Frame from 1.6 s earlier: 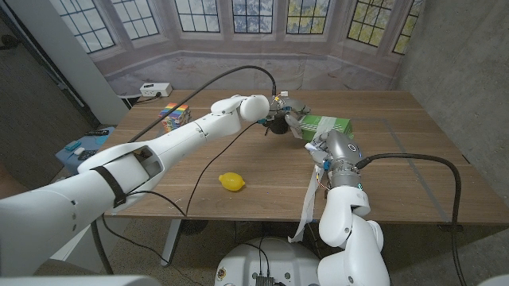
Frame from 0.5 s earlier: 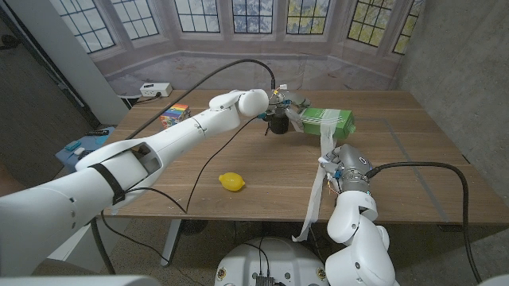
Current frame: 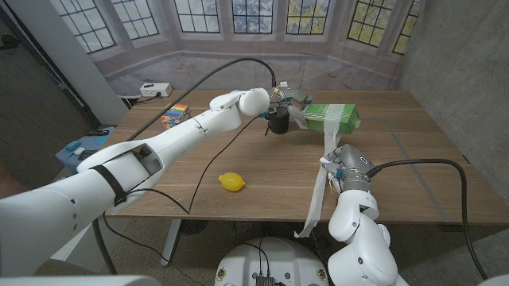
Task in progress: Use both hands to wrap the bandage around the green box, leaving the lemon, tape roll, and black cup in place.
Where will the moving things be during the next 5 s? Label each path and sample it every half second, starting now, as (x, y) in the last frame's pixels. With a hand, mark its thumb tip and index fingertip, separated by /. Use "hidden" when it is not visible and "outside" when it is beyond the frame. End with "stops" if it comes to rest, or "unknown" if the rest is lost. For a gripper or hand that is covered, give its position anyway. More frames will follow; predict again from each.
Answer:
green box: (331, 118) (332, 117) (333, 116) (334, 115) (335, 115) (337, 117) (337, 118) (336, 120) (336, 123) (334, 126) (333, 130)
white bandage: (324, 164) (327, 163) (330, 162) (333, 161) (334, 160) stops
left hand: (305, 124)/(313, 105) (307, 124)/(314, 105) (308, 125)/(315, 105) (309, 125)/(316, 105) (309, 126)/(316, 106) (310, 127)/(318, 107) (310, 128)/(319, 108) (310, 129)/(318, 109) (309, 131)/(318, 111) (307, 134)/(317, 115) (305, 136)/(317, 118)
right hand: (325, 161)/(331, 154) (329, 163)/(334, 155) (332, 164)/(337, 157) (335, 164)/(340, 157) (339, 163)/(343, 155) (342, 158)/(345, 150) (343, 154)/(346, 146) (344, 150)/(347, 142) (344, 146)/(348, 139) (345, 142)/(348, 135) (345, 139)/(348, 132)

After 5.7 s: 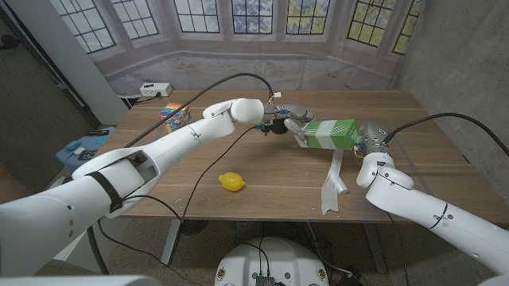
green box: (331, 134) (329, 137) (328, 138) (328, 141) (330, 145) (330, 146) (331, 148) (331, 150) stops
white bandage: (336, 157) (334, 156) (332, 154) (331, 152) (330, 150) (330, 148) (329, 146) (328, 145) (329, 141) (329, 139) (329, 136)
left hand: (304, 140)/(316, 122) (302, 142)/(314, 124) (301, 144)/(314, 126) (301, 146)/(315, 127) (303, 149)/(317, 130) (303, 150)/(317, 132) (303, 151)/(318, 133) (303, 153)/(319, 135) (304, 153)/(320, 135) stops
right hand: (344, 135)/(348, 129) (344, 131)/(348, 126) (344, 128)/(349, 123) (344, 125)/(350, 119) (348, 122)/(352, 115) (348, 117)/(353, 110) (348, 112)/(353, 106) (348, 107)/(353, 101) (348, 103)/(352, 96) (346, 97)/(350, 91) (343, 94)/(348, 88)

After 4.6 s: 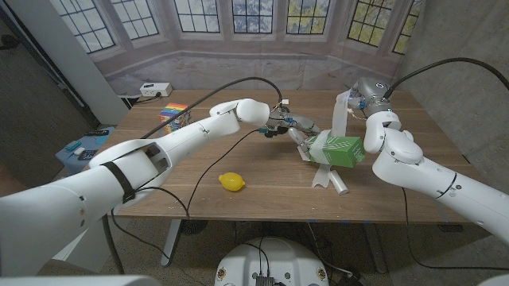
green box: (335, 151) (335, 150) (334, 148) (333, 147) (333, 145) (334, 144) (334, 143) (334, 141) (334, 139) (334, 133) (334, 129)
white bandage: (329, 138) (329, 136) (328, 134) (326, 131) (325, 129) (325, 127) (324, 125) (321, 124) (319, 123) (318, 121) (316, 120)
left hand: (307, 153)/(322, 134) (308, 151)/(323, 133) (308, 150)/(322, 132) (307, 147)/(321, 130) (307, 146)/(321, 129) (308, 144)/(321, 127) (308, 144)/(321, 126) (308, 143)/(320, 125) (308, 140)/(320, 122) (309, 136)/(319, 117) (309, 132)/(318, 113)
right hand: (345, 96)/(350, 90) (343, 93)/(348, 87) (340, 91)/(344, 84) (336, 89)/(341, 83) (334, 90)/(339, 82) (331, 91)/(336, 83) (328, 93)/(333, 84) (325, 96)/(330, 87) (321, 100)/(326, 91) (319, 105)/(323, 95) (317, 111)/(321, 101)

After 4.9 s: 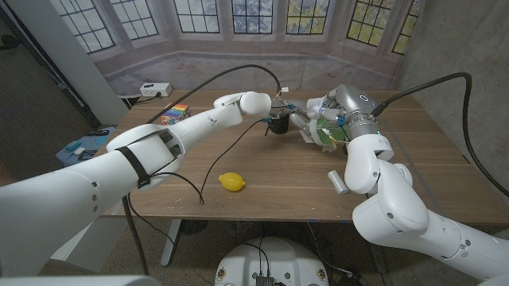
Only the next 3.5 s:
green box: (334, 130) (333, 125) (331, 120) (330, 117) (329, 114) stops
left hand: (309, 133)/(318, 114) (308, 129)/(317, 109) (306, 126)/(315, 106) (305, 124)/(314, 104) (303, 123)/(312, 103) stops
right hand: (317, 110)/(321, 100) (315, 114)/(320, 105) (314, 121)/(319, 111) (316, 125)/(321, 115) (318, 129)/(323, 120) (320, 133)/(325, 124) (322, 135)/(326, 126) (323, 137)/(328, 129)

